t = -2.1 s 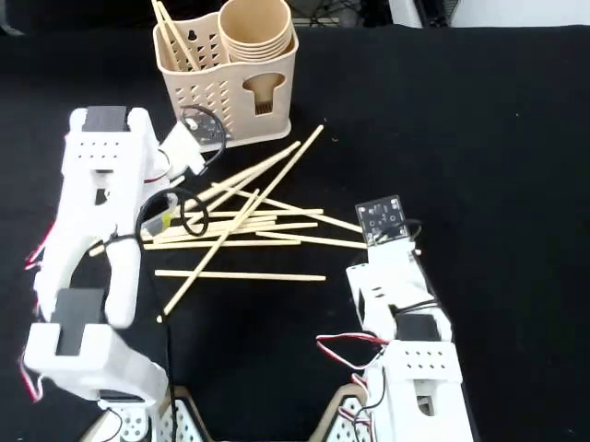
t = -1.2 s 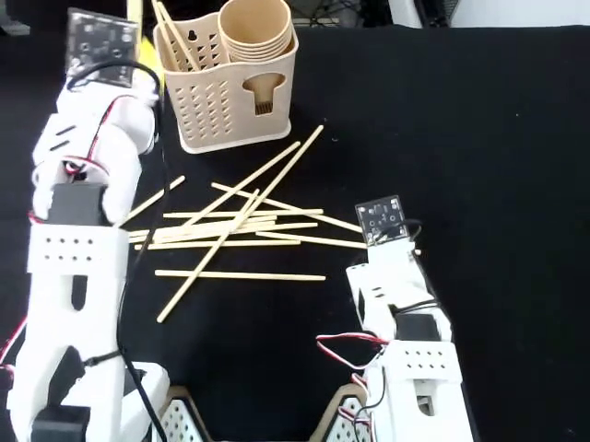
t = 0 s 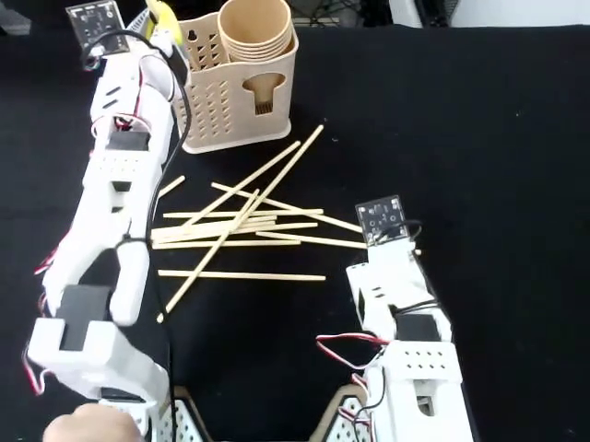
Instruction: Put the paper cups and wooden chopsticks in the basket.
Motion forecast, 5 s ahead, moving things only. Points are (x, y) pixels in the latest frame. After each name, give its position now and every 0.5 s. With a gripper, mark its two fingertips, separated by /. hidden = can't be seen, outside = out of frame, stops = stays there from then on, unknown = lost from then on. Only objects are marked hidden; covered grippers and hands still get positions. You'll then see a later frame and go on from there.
wooden chopstick: (163, 25) (168, 33) (172, 41) stops
wooden chopstick: (165, 28) (170, 34) (175, 41) stops
wooden chopstick: (234, 190) (234, 190) (234, 190) (234, 190) (234, 190) (234, 190) (232, 183) (226, 167) (222, 157) stops
wooden chopstick: (276, 180) (276, 180) (276, 180) (276, 180) (276, 180) (276, 180) (278, 172) (283, 151) (287, 139) stops
wooden chopstick: (208, 255) (208, 255) (208, 255) (208, 255) (208, 255) (208, 255) (208, 254) (206, 251) (210, 254) (222, 269) (233, 284)
wooden chopstick: (288, 207) (288, 207) (288, 207) (288, 207) (288, 207) (288, 207) (277, 203) (249, 194) (235, 190) (243, 194) (250, 199)
wooden chopstick: (338, 243) (338, 243) (338, 243) (338, 243) (338, 243) (338, 243) (340, 237) (345, 221) (348, 212) stops
wooden chopstick: (243, 214) (243, 214) (243, 214) (243, 213) (243, 213) (243, 212) (239, 199) (229, 167) (223, 148) stops
wooden chopstick: (218, 245) (218, 245) (218, 245) (218, 245) (218, 244) (218, 243) (213, 238) (198, 227) (193, 229) (202, 252) (211, 275)
wooden chopstick: (235, 232) (235, 232) (235, 232) (235, 232) (235, 232) (235, 232) (241, 218) (256, 183) (265, 162) stops
wooden chopstick: (196, 227) (196, 227) (196, 227) (196, 226) (196, 226) (196, 225) (196, 221) (196, 212) (195, 206) stops
wooden chopstick: (195, 232) (195, 232) (195, 232) (195, 232) (195, 231) (195, 231) (198, 226) (203, 216) (206, 210) stops
left gripper: (149, 4)/(156, 2) (154, 12)/(166, 7) (147, 24)/(167, 18) (135, 57)/(153, 55) (135, 121)/(152, 129) (136, 185)/(151, 203) (137, 227)/(150, 247) (139, 235)/(148, 249) (143, 243)/(150, 258) (150, 253)/(157, 279) (157, 262)/(163, 299)

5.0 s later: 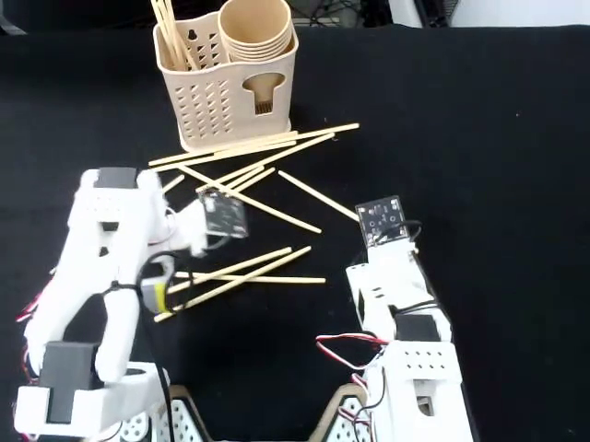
wooden chopstick: (233, 284) (233, 281) (231, 273) (229, 270) (214, 258) (200, 245) (188, 235) (179, 229) (170, 222) (191, 247) (209, 267)
wooden chopstick: (240, 278) (240, 278) (240, 278) (239, 275) (234, 262) (230, 248) (231, 232) (241, 211) (251, 190) stops
wooden chopstick: (211, 275) (211, 275) (211, 274) (210, 270) (204, 255) (197, 239) (186, 230) (166, 230) (147, 230) (143, 238) (148, 248)
left gripper: (157, 262)/(163, 299) (196, 273)/(203, 304) (203, 270)/(207, 286) (199, 270)/(204, 284) (186, 256)/(191, 269) (174, 243)/(178, 254) (160, 234)/(164, 244) (145, 231)/(150, 241) (130, 229)/(136, 238) (122, 245)/(129, 254) (116, 263)/(128, 275)

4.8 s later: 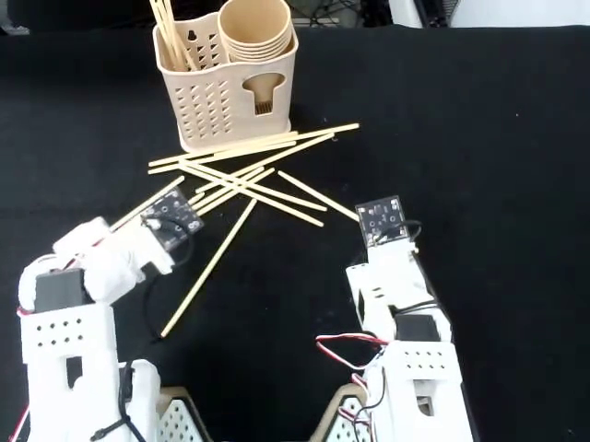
wooden chopstick: (209, 267) (209, 267) (209, 267) (209, 267) (210, 269) (209, 267) (206, 265) (203, 263) (201, 262) (201, 262) (194, 256)
wooden chopstick: (144, 243) (154, 256) (158, 262) (158, 262) (158, 262) (158, 262) (159, 261) (161, 260) (162, 260) (162, 260) (153, 259)
left gripper: (118, 258)/(125, 267) (114, 270)/(133, 288) (130, 264)/(153, 287) (163, 265)/(187, 286) (177, 261)/(199, 280) (184, 255)/(206, 274) (173, 251)/(195, 269) (162, 247)/(184, 265) (156, 245)/(178, 264) (170, 257)/(192, 276) (161, 251)/(184, 271)

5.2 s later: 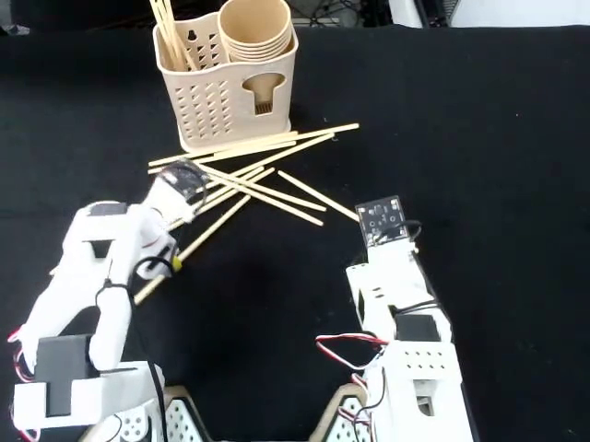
wooden chopstick: (190, 252) (188, 247) (187, 244) (187, 244) (187, 244) (187, 244) (190, 249) (197, 262) (199, 262) stops
wooden chopstick: (254, 186) (254, 186) (254, 186) (254, 186) (254, 187) (254, 187) (255, 191) (255, 204) stops
wooden chopstick: (251, 195) (251, 195) (251, 195) (251, 195) (251, 195) (248, 195) (248, 197) (254, 207) (254, 208) stops
wooden chopstick: (147, 258) (135, 255) (129, 253) stops
wooden chopstick: (195, 206) (195, 206) (195, 206) (195, 206) (198, 209) (196, 215) (196, 221) (204, 225) stops
wooden chopstick: (206, 210) (206, 210) (206, 210) (206, 210) (206, 211) (203, 215) (201, 224) (203, 237) (203, 237) (203, 237) (209, 244)
left gripper: (155, 247)/(178, 266) (151, 233)/(174, 251) (154, 225)/(177, 243) (162, 220)/(182, 240) (170, 219)/(184, 237) (169, 227)/(180, 243) (166, 240)/(176, 255) (171, 253)/(183, 270) (171, 260)/(188, 282) (183, 258)/(201, 283) (185, 260)/(198, 280)

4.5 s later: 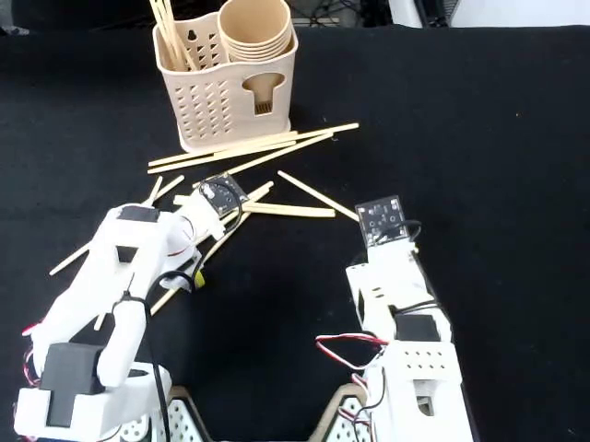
wooden chopstick: (199, 262) (202, 261) (205, 259) (203, 252) (195, 251) (190, 206) (170, 88) (140, 20) (152, 8) (162, 12) (168, 21)
wooden chopstick: (255, 205) (255, 205) (255, 205) (253, 196) (253, 186) stops
wooden chopstick: (254, 208) (256, 212) (258, 216) (254, 208) (248, 197) stops
wooden chopstick: (203, 237) (208, 243) (214, 250) (209, 247) (200, 245) (197, 198) (174, 81) (141, 15) (153, 6) (163, 10) (169, 18)
left gripper: (183, 258)/(201, 283) (184, 260)/(199, 280) (186, 262)/(196, 277) (187, 259)/(195, 271) (185, 255)/(193, 266) (180, 214)/(188, 223) (157, 96)/(168, 100) (135, 8)/(147, 8) (147, 0)/(158, 0) (156, 0)/(167, 0) (163, 13)/(176, 12)

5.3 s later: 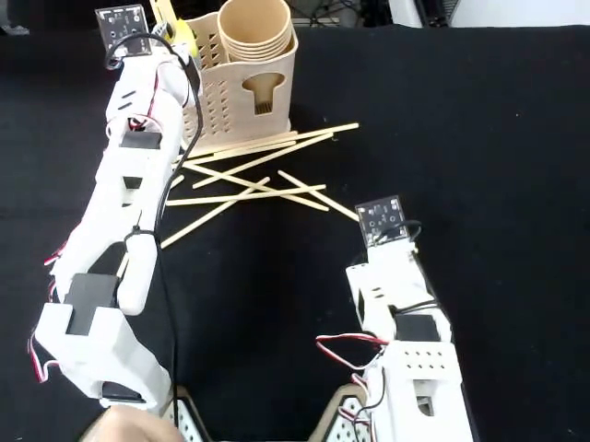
wooden chopstick: (117, 226) (117, 226) (117, 226) (117, 226) (117, 224) (117, 222) (117, 223) (116, 226) (115, 228) (120, 231) (177, 237)
wooden chopstick: (171, 26) (169, 39) (171, 49) stops
wooden chopstick: (129, 253) (129, 253) (129, 253) (129, 253) (129, 253) (127, 252) (121, 251) (112, 247) (101, 243) (107, 243) (170, 234)
wooden chopstick: (173, 24) (171, 35) (173, 44) stops
left gripper: (167, 22)/(181, 20) (169, 33)/(190, 27) (124, 41)/(147, 35) (125, 146)/(148, 151) (127, 210)/(151, 222) (125, 209)/(148, 224) (122, 211)/(142, 227) (121, 210)/(136, 223) (120, 211)/(131, 221) (127, 215)/(136, 225) (192, 227)/(200, 239)

